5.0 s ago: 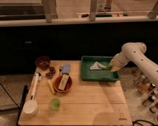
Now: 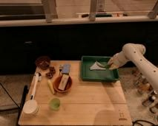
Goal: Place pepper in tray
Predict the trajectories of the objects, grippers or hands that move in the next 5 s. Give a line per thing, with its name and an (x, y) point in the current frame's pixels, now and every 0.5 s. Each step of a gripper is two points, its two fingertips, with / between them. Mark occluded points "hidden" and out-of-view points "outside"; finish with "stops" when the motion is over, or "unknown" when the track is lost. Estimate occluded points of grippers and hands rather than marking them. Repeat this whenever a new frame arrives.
green pepper: (103, 66) (103, 66) (102, 66) (102, 66) (102, 66) (102, 66) (102, 67) (102, 67) (101, 66) (100, 68) (100, 75)
robot's right gripper: (110, 67)/(109, 65) (109, 68)/(108, 65) (109, 68)/(108, 65) (109, 68)/(108, 65) (109, 68)/(108, 65) (109, 69)/(108, 66) (109, 69)/(107, 66) (109, 69)/(107, 65) (109, 71)/(105, 62) (109, 73)/(103, 58) (108, 72)/(102, 58)

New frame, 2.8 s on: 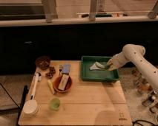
green pepper: (102, 66) (102, 67) (102, 67) (100, 65) (100, 72) (100, 75) (99, 74) stops
robot's right gripper: (109, 69)/(108, 66) (109, 69)/(107, 66) (109, 70)/(107, 65) (109, 73)/(103, 59) (108, 73)/(102, 58) (108, 72)/(101, 57) stops

